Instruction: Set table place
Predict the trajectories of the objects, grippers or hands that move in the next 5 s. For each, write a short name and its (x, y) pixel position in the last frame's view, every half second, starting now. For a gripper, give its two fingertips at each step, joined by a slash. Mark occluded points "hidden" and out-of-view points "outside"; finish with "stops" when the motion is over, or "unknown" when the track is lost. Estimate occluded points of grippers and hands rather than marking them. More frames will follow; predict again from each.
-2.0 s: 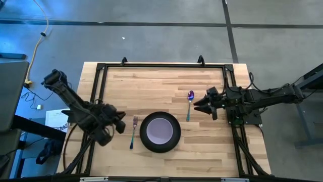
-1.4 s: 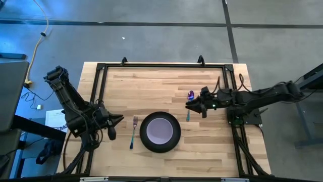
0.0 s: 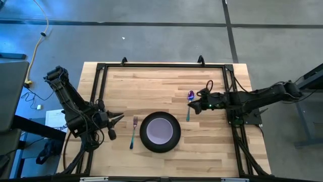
robot's right gripper: (187, 104)/(190, 103) (197, 98)/(199, 98) (193, 102)/(195, 102) (188, 103)/(192, 104) (188, 102)/(192, 102) (188, 105)/(193, 105) (189, 105)/(193, 105) (190, 105)/(192, 105) (192, 106)/(194, 106) stops

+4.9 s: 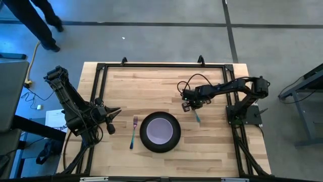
iridescent spoon: (194, 108) (193, 110) (193, 108) (192, 113) (191, 113) (188, 111) (182, 118) (179, 126) (180, 129) stops
robot's left gripper: (121, 108)/(121, 110) (121, 108)/(121, 110) (121, 108)/(121, 110) (121, 108)/(121, 110) (121, 108)/(121, 110) (120, 107)/(121, 109) (118, 104)/(119, 105) (116, 99)/(117, 100) (115, 96)/(115, 98) stops
robot's right gripper: (193, 108)/(193, 108) (193, 109)/(193, 109) (192, 107)/(192, 107) (191, 113)/(191, 113) (191, 112)/(191, 112) (186, 108)/(186, 108) (178, 116)/(178, 116) (177, 125)/(177, 125) (178, 128)/(178, 128) stops

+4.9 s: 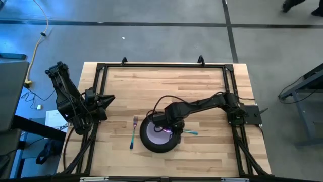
iridescent spoon: (180, 131) (179, 131) (178, 132) (173, 132) (171, 131) (170, 130) (172, 132) (173, 133) (171, 134) (168, 133) (167, 133)
robot's right gripper: (179, 131)/(179, 131) (177, 130)/(177, 130) (177, 132)/(177, 132) (170, 132)/(170, 132) (170, 130)/(170, 130) (170, 131)/(170, 131) (172, 132)/(172, 132) stops

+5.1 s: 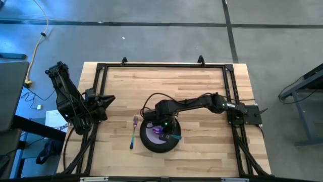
robot's left gripper: (115, 96)/(115, 97) (115, 96)/(115, 97) (115, 97)/(115, 98) (115, 98)/(116, 99) (115, 99)/(116, 100) (115, 98)/(116, 99) (115, 97)/(116, 98) (114, 93)/(114, 94) (113, 93)/(114, 94) (118, 104)/(119, 105) (120, 112)/(120, 112)
robot's right gripper: (171, 134)/(172, 133) (169, 131)/(170, 130) (165, 124)/(166, 123) (157, 115)/(157, 113) (153, 112)/(153, 111) (149, 108)/(149, 106) (151, 105)/(151, 103) (169, 100)/(169, 98) (178, 100)/(178, 98) stops

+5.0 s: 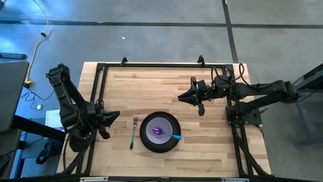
robot's left gripper: (120, 112)/(120, 112) (127, 124)/(127, 125) (142, 116)/(141, 117) (150, 99)/(150, 101) (150, 88)/(151, 89) (143, 87)/(144, 89) (139, 84)/(139, 85) (137, 84)/(137, 85) (137, 90)/(138, 91) (135, 92)/(135, 93) (135, 94)/(135, 94)
robot's right gripper: (178, 99)/(178, 97) (178, 99)/(178, 97) (180, 102)/(179, 101) (187, 95)/(187, 93) (193, 92)/(193, 91) (197, 92)/(197, 91) (197, 89)/(197, 87) (196, 90)/(196, 88) (195, 95)/(196, 93) (195, 97)/(195, 95) (195, 98)/(195, 96)

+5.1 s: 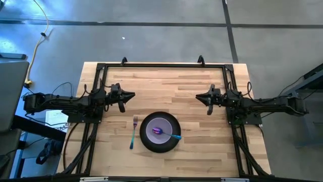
robot's left gripper: (135, 94)/(135, 94) (130, 90)/(130, 91) (124, 90)/(125, 91) (124, 91)/(124, 92) (124, 91)/(124, 92) (124, 91)/(124, 92) (124, 91)/(124, 92) (124, 90)/(124, 91) (124, 90)/(125, 91) (127, 96)/(127, 97) (127, 97)/(127, 97)
robot's right gripper: (195, 97)/(195, 96) (195, 97)/(195, 96) (195, 97)/(196, 95) (196, 95)/(196, 94) (197, 94)/(197, 93) (203, 92)/(204, 91) (211, 88)/(211, 86) (211, 89)/(211, 87) (206, 94)/(206, 92) (202, 101)/(203, 99) (202, 101)/(202, 100)

